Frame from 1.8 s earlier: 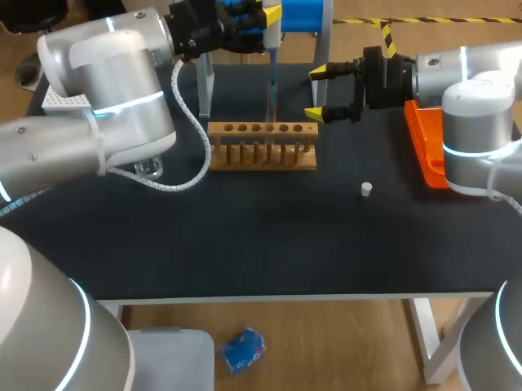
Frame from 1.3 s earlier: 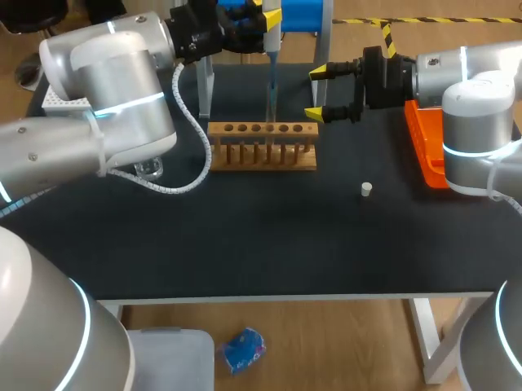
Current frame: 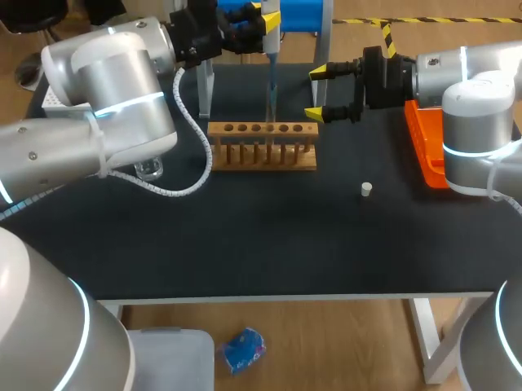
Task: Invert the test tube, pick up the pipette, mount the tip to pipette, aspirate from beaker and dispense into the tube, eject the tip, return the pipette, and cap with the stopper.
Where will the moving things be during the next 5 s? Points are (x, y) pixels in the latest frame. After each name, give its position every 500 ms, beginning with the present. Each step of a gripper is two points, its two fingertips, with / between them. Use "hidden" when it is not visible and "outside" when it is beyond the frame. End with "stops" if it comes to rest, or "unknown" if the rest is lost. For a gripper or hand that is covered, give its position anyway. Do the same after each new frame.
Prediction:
robot's right gripper: (302, 112)/(306, 79) (318, 63)/(324, 29) outside outside outside outside outside outside outside outside outside

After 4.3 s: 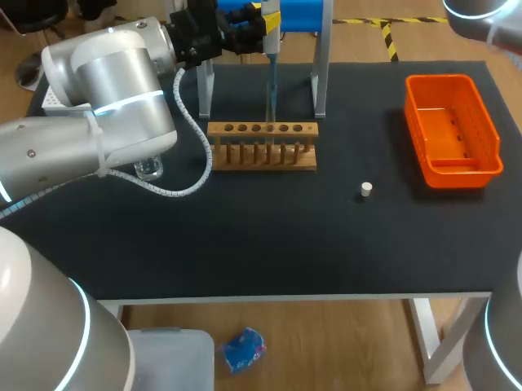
robot's right gripper: outside outside outside outside outside outside outside outside (330, 3)/outside (328, 80)/(334, 51) (309, 101)/(314, 72)

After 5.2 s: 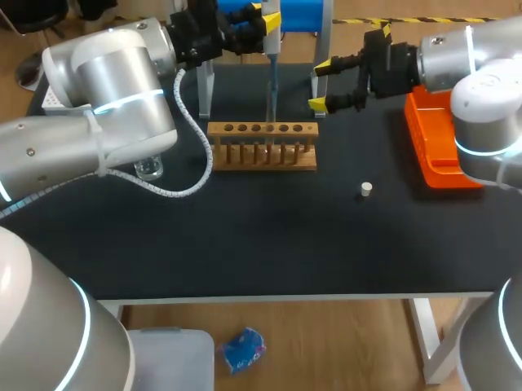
white and blue pipette with blue tip: (272, 36) (272, 35) (272, 34) (272, 33) (273, 29) (273, 25) (273, 21) (273, 16) (273, 10) (273, 5) (273, 1)
robot's left gripper: (274, 8)/(279, 14) (274, 8)/(279, 14) (275, 7)/(280, 14) (276, 4)/(281, 11) outside/(281, 6) outside/(282, 3) outside outside outside outside outside

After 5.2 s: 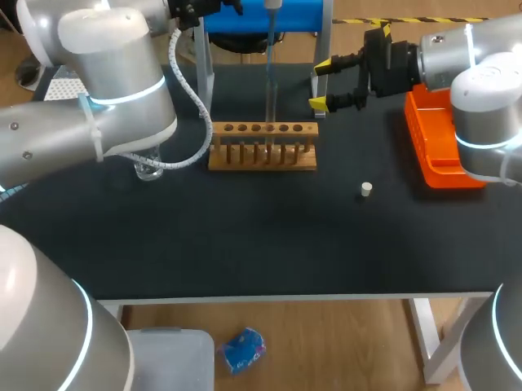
white and blue pipette with blue tip: (272, 0) (249, 0) (230, 47) (226, 63) (248, 87) (265, 107) (270, 115) stops
robot's left gripper: outside outside (238, 13)/(241, 23) (233, 27)/(236, 36) (255, 60)/(257, 70) (275, 84)/(278, 94) (277, 87)/(279, 96) (278, 91)/(280, 101) stops
robot's right gripper: (307, 103)/(312, 74) (307, 103)/(312, 74) (307, 103)/(312, 74) (307, 103)/(312, 74) (324, 113)/(324, 84) (340, 151)/(332, 117) (337, 146)/(328, 111) (305, 144)/(295, 110) (280, 145)/(276, 109) (264, 144)/(263, 108) (253, 131)/(254, 105)

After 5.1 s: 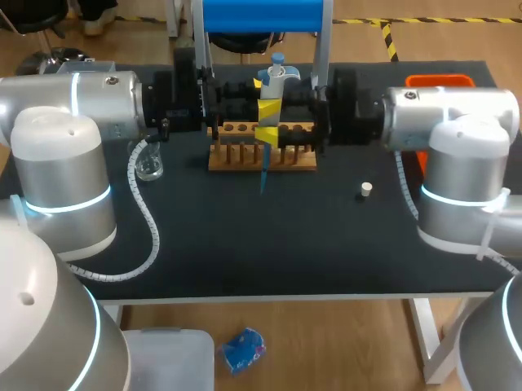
white and blue pipette with blue tip: (270, 117) (270, 117) (271, 117) (275, 116) (298, 109) (342, 99) (379, 91) (403, 90) (453, 89) (490, 88) (491, 86)
robot's left gripper: (278, 91)/(280, 101) (278, 91)/(280, 101) (278, 89)/(280, 99) (277, 83)/(283, 108) (276, 78)/(284, 114) (276, 78)/(284, 114) (276, 78)/(284, 114) (299, 66)/(305, 105) (358, 51)/(361, 87) (407, 41)/(409, 74) (430, 38)/(431, 70)
robot's right gripper: (252, 130)/(253, 103) (249, 126)/(250, 100) (249, 121)/(249, 111) (253, 122)/(254, 112) (270, 119)/(270, 110) (325, 101)/(323, 92) (363, 97)/(360, 87) (381, 96)/(380, 86) (440, 93)/(439, 85) (475, 91)/(474, 83) (473, 86)/(473, 78)

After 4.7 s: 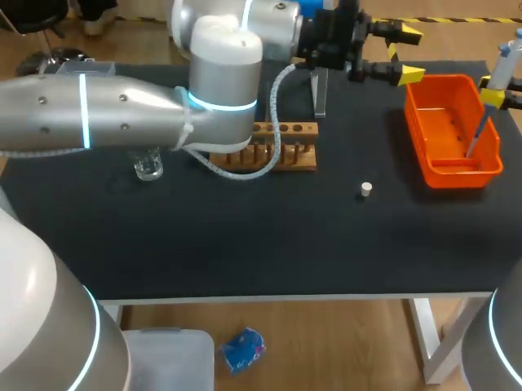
robot's left gripper: (422, 39)/(424, 71) (431, 38)/(432, 69) (433, 38)/(434, 69) (432, 40)/(430, 71) (449, 30)/(453, 56) (459, 30)/(464, 56) (471, 23)/(482, 48) (493, 28)/(496, 35) (507, 31)/(507, 31) (507, 37)/(508, 37) (506, 41)/(506, 41)

